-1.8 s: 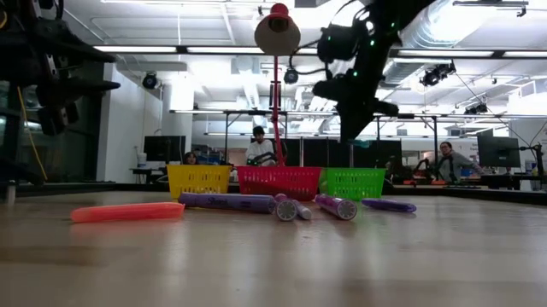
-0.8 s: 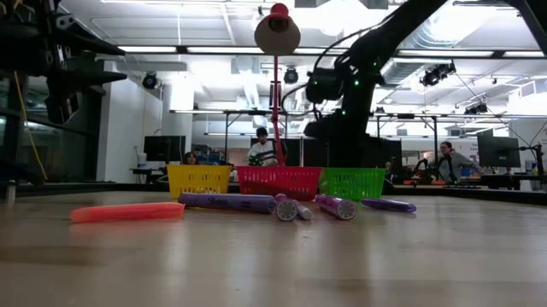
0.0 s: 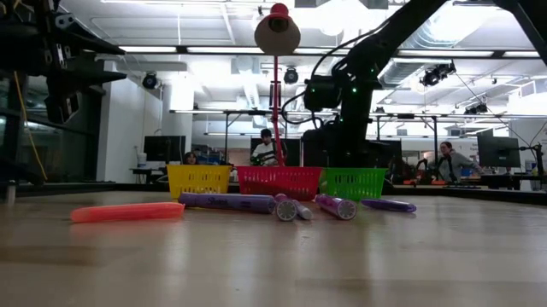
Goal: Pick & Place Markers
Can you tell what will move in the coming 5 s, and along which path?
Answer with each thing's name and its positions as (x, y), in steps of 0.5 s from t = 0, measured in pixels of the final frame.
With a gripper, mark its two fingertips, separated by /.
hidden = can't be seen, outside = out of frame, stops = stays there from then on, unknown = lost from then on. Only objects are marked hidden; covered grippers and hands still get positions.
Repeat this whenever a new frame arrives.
slim purple highlighter: (389, 206) (389, 206) (389, 206) (389, 206) (389, 206) (389, 206) (389, 205) (390, 205) (388, 191) (384, 169) (376, 148)
robot's left gripper: (126, 74)/(125, 52) (126, 73)/(125, 52) (126, 74)/(124, 53) (124, 73)/(122, 52) (122, 67)/(116, 46) (113, 47)/(102, 24) (100, 35)/(83, 8) (103, 40)/(88, 15) (102, 44)/(88, 19) stops
robot's right gripper: (338, 187)/(345, 187) (335, 166)/(343, 167) (332, 147)/(340, 151) (369, 149)/(378, 153) (374, 162)/(392, 166) (374, 192)/(391, 192) (392, 225)/(410, 224) (394, 225)/(402, 223) (395, 225)/(396, 224) (389, 190)/(390, 190) (373, 147)/(374, 148)

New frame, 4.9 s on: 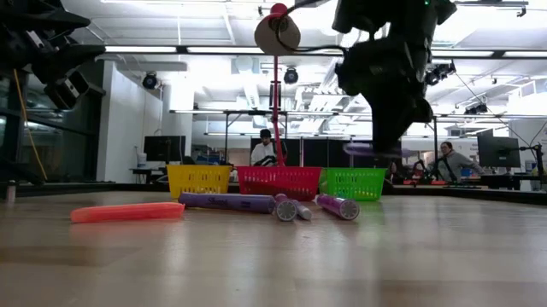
slim purple highlighter: (380, 151) (358, 139) (344, 138) (344, 152) (347, 164) (350, 177) hidden hidden hidden hidden hidden
robot's left gripper: (102, 48)/(87, 23) (102, 48)/(88, 23) (102, 48)/(88, 23) (101, 48)/(88, 23) (101, 51)/(88, 25) (101, 53)/(87, 27) (101, 53)/(88, 27) (101, 53)/(89, 27) (106, 57)/(96, 32) (115, 63)/(108, 40) (124, 70)/(121, 50)
robot's right gripper: (378, 155)/(379, 156) (346, 128)/(348, 130) (343, 137)/(346, 139) (339, 168)/(342, 169) (345, 183)/(348, 183) (344, 183)/(349, 184) (343, 183)/(349, 185) (338, 178)/(348, 181) (312, 146)/(319, 150) (290, 117)/(290, 122) (260, 117)/(256, 121)

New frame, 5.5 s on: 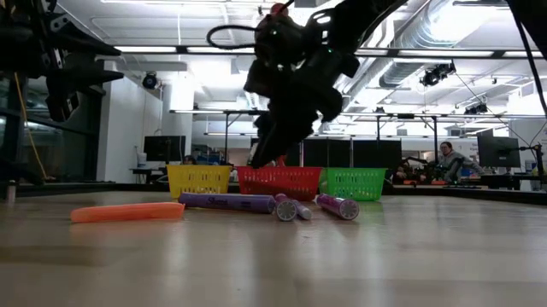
coral orange highlighter: hidden hidden hidden hidden hidden hidden hidden hidden (294, 123) (301, 126) (310, 129)
thin white and lavender marker: (300, 210) (300, 210) (300, 210) (300, 210) (300, 210) (301, 210) (303, 210) (309, 210) (314, 210) stops
robot's left gripper: (123, 73)/(121, 53) (123, 72)/(120, 52) (117, 68)/(112, 45) (116, 67)/(111, 44) (115, 66)/(109, 42) (115, 66)/(109, 43) (119, 70)/(115, 48) (125, 77)/(122, 57) (129, 47)/(125, 27) (152, 57)/(151, 38) (196, 73)/(199, 59)
robot's right gripper: (259, 161)/(252, 163) (255, 164)/(251, 167) (255, 161)/(251, 163) (247, 204)/(243, 203) (260, 234)/(252, 231) (256, 233)/(252, 232) (261, 194)/(260, 194) (280, 166)/(280, 166) (291, 123)/(291, 124) (305, 127)/(305, 127) (314, 130)/(315, 131)

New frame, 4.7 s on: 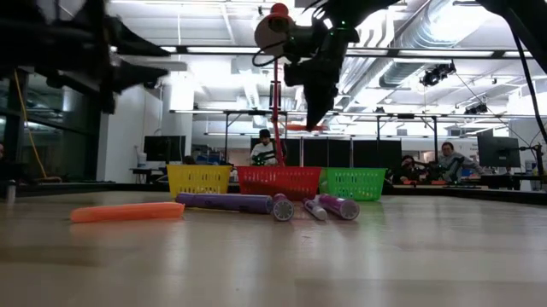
coral orange highlighter: (305, 128) (312, 130) (336, 150) (343, 176) hidden hidden hidden hidden hidden hidden hidden
robot's left gripper: (169, 69)/(170, 52) (196, 76)/(200, 63) (192, 84)/(198, 74) (191, 92)/(197, 83) (191, 96)/(197, 88) (192, 96)/(197, 87) (194, 93)/(199, 84) (199, 82)/(200, 67) (195, 53)/(194, 35) (178, 10)/outside outside
robot's right gripper: (309, 128)/(309, 129) (313, 129)/(314, 130) (334, 147)/(336, 147) (346, 177)/(350, 177) (345, 180)/(352, 181) (341, 171)/(351, 173) (335, 113)/(340, 117) (309, 81)/(310, 88) (304, 66)/(302, 74) (298, 86)/(300, 96) (321, 170)/(336, 173)

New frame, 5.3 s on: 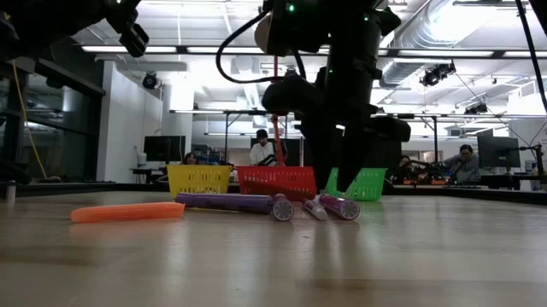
thick magenta marker: (339, 206) (347, 207) (363, 207) (370, 200) (366, 163) (331, 124) (296, 126) (272, 144) (271, 153) (273, 162) (275, 171)
thin white and lavender marker: (315, 210) (311, 210) (303, 210) (310, 210) (318, 211) (310, 211) (310, 211) (317, 211) (311, 211) stops
robot's left gripper: outside outside outside outside outside (171, 5)/outside (174, 11)/outside stops
robot's right gripper: (324, 188)/(341, 190) (325, 210)/(344, 212) (357, 220)/(373, 218) (364, 216)/(370, 215) (352, 166)/(356, 167) (325, 125)/(327, 126) (288, 123)/(288, 125) (267, 145)/(267, 146) (260, 150)/(260, 151) (269, 161)/(268, 161) (274, 174)/(274, 174)

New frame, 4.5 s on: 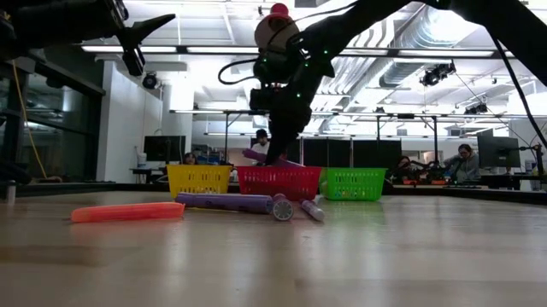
thick magenta marker: (273, 162) (275, 171) (276, 180) hidden hidden hidden hidden hidden hidden hidden hidden
robot's left gripper: (175, 14)/outside (175, 14)/outside (175, 14)/outside (175, 14)/outside (174, 10)/outside (171, 5)/outside (173, 9)/outside (169, 2)/outside stops
robot's right gripper: (269, 161)/(268, 161) (274, 174)/(274, 174) (273, 173)/(273, 173) (277, 174)/(275, 174) (273, 159)/(272, 160) (278, 156)/(279, 159) (293, 143)/(296, 147) (309, 134)/(322, 141) (314, 154)/(337, 160) (308, 171)/(337, 174) (307, 187)/(335, 188)

